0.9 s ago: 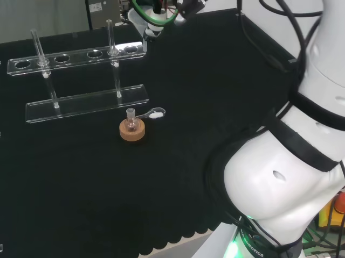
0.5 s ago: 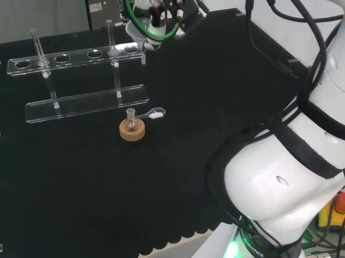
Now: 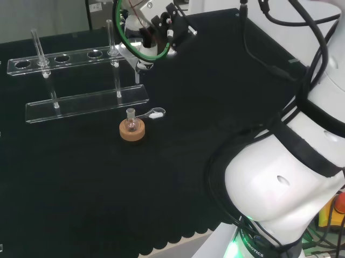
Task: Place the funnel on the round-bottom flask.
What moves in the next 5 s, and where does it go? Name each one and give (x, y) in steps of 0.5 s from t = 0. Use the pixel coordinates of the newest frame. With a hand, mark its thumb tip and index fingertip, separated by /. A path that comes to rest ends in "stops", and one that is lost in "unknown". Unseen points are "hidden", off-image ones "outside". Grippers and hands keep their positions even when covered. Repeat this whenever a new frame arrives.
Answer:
translucent plastic funnel: (134, 59) (131, 74) (126, 79) (123, 83) (125, 85) (123, 88) (125, 89) (127, 90) (127, 91) (126, 94) (126, 96)
five-fingered robot hand: (140, 71)/(138, 56) (137, 85)/(135, 71) (132, 91)/(130, 77) (129, 94)/(127, 80) (131, 96)/(129, 83) (130, 99)/(127, 85) (131, 100)/(128, 87) (134, 100)/(131, 87) (134, 101)/(131, 88) (132, 104)/(129, 91) (132, 106)/(129, 94)

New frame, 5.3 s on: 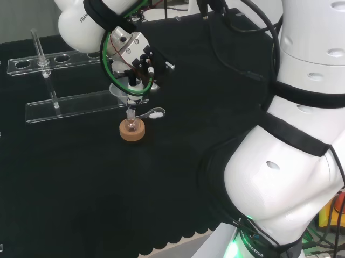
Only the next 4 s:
five-fingered robot hand: (132, 108)/(129, 95) (131, 109)/(129, 97) (131, 110)/(129, 98) (132, 111)/(130, 99) (132, 112)/(130, 99) (132, 111)/(132, 99) (133, 107)/(137, 95) (135, 98)/(144, 86) (144, 88)/(157, 75)

